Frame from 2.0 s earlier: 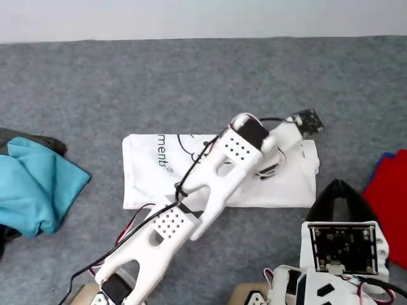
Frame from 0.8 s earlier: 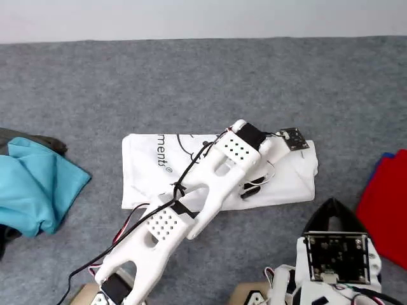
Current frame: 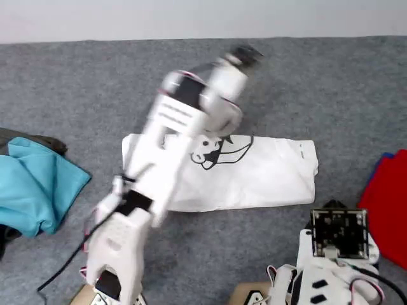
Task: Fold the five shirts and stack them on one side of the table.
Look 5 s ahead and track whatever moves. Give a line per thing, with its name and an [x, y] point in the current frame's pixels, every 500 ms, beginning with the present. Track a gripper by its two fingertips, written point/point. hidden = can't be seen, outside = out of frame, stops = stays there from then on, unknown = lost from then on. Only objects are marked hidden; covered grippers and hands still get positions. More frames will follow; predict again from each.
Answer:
white printed shirt: [218, 172] [218, 172] [218, 172] [218, 172] [203, 171] [185, 170] [177, 168] [188, 167] [210, 168] [218, 170] [221, 171]
left gripper: [211, 140]/[205, 137] [128, 145]/[111, 144] [130, 174]/[107, 170] [141, 179]/[119, 175] [126, 176]/[109, 173] [104, 172]/[95, 171] [100, 165]/[95, 164] [131, 155]/[126, 154] [193, 160]/[188, 158] [232, 165]/[227, 161] [240, 163]/[230, 157]

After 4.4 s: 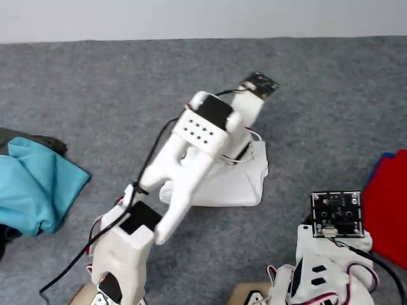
white printed shirt: [218, 170] [220, 171] [223, 171] [225, 172] stops
left gripper: [231, 165]/[226, 162] [239, 163]/[230, 158] [247, 161]/[234, 154] [230, 151]/[216, 145] [209, 161]/[196, 155] [209, 190]/[199, 184] [223, 197]/[212, 188] [229, 188]/[215, 180] [233, 182]/[219, 173] [237, 178]/[224, 169] [247, 180]/[236, 171]

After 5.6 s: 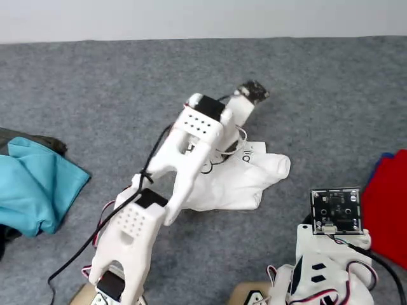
white printed shirt: [226, 174] [228, 174] [230, 175] [230, 175] [230, 176] [230, 179] [231, 182] stops
left gripper: [223, 161]/[210, 154] [242, 179]/[231, 171] [261, 197]/[252, 187] [241, 178]/[229, 168] [242, 198]/[233, 189] [235, 183]/[224, 176] [228, 169]/[215, 162] [221, 154]/[205, 148] [199, 148]/[184, 143] [136, 134]/[119, 130] [80, 139]/[62, 140]
right gripper: [330, 204]/[335, 204] [330, 204]/[335, 204] [330, 204]/[335, 204] [330, 204]/[335, 204] [330, 204]/[335, 204] [330, 204]/[335, 204] [330, 204]/[335, 204] [330, 204]/[335, 204] [325, 197]/[331, 196] [313, 178]/[319, 178] [277, 159]/[286, 157]

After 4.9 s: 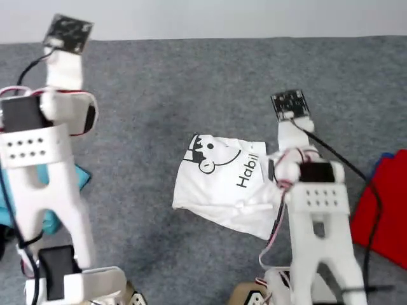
white printed shirt: [231, 184] [231, 184] [231, 184] [231, 184] [229, 183] [225, 181] [220, 179] [215, 177] stops
left gripper: [84, 135]/[65, 135] [62, 156]/[46, 158] [64, 165]/[48, 167] [67, 168]/[50, 170] [66, 171]/[49, 174] [58, 174]/[42, 178] [53, 176]/[38, 180] [51, 177]/[36, 181] [44, 180]/[29, 185] stops
right gripper: [287, 163]/[295, 161] [237, 142]/[250, 138] [209, 143]/[223, 137] [208, 145]/[220, 139] [204, 146]/[213, 142] [195, 147]/[202, 143] [186, 148]/[190, 145] [178, 146]/[182, 143] [179, 141]/[184, 135] [208, 131]/[214, 127] [238, 147]/[245, 146]

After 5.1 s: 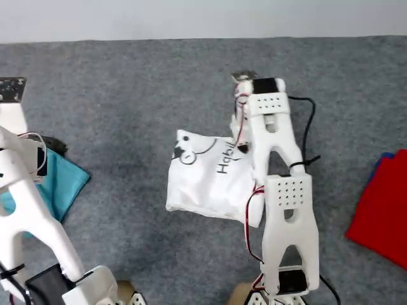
white printed shirt: [218, 177] [220, 178] [221, 178] [220, 175] [218, 170] [217, 167] [218, 169] [218, 169] [218, 169] [216, 169] [214, 168]
right gripper: [244, 152]/[251, 151] [248, 144]/[256, 142] [243, 148]/[251, 146] [239, 147]/[247, 145] [240, 138]/[247, 136] [239, 132]/[246, 130] [240, 130]/[247, 128] [257, 141]/[264, 140] [231, 132]/[238, 130] [188, 154]/[194, 150] [184, 146]/[190, 142]

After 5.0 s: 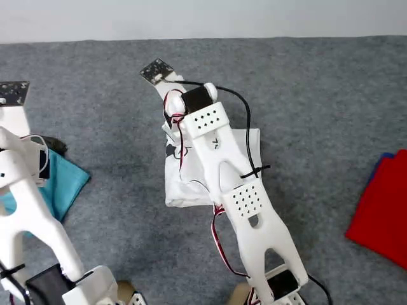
white printed shirt: [214, 168] [214, 168] [213, 169] [213, 170] [213, 170] [213, 170] [213, 170] [218, 170] [237, 168] [241, 154] [245, 140]
right gripper: [184, 146]/[190, 142] [182, 154]/[188, 150] [175, 190]/[181, 186] [185, 174]/[191, 170] [200, 164]/[213, 161] [216, 167]/[241, 165] [230, 169]/[259, 168] [235, 168]/[244, 168] [258, 162]/[264, 161] [267, 145]/[271, 143] [275, 128]/[279, 124]

